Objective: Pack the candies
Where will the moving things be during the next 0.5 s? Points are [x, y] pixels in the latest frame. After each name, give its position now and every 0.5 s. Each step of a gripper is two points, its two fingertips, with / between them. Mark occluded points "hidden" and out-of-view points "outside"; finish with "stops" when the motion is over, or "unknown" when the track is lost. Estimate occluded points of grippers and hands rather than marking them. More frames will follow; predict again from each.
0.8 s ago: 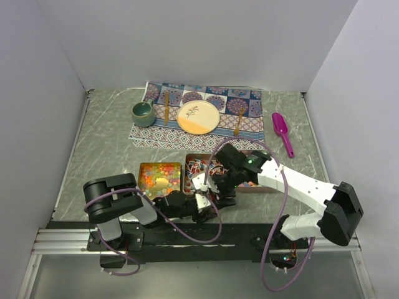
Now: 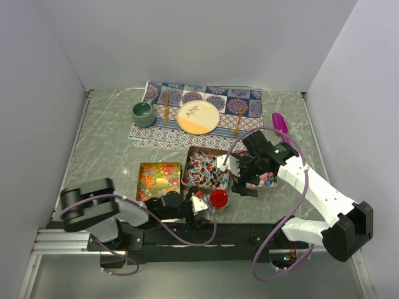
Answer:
robot's left gripper: [206, 199]/[210, 220] [189, 163]/[200, 187]
robot's right gripper: [241, 195]/[239, 173] [260, 139]/[281, 131]

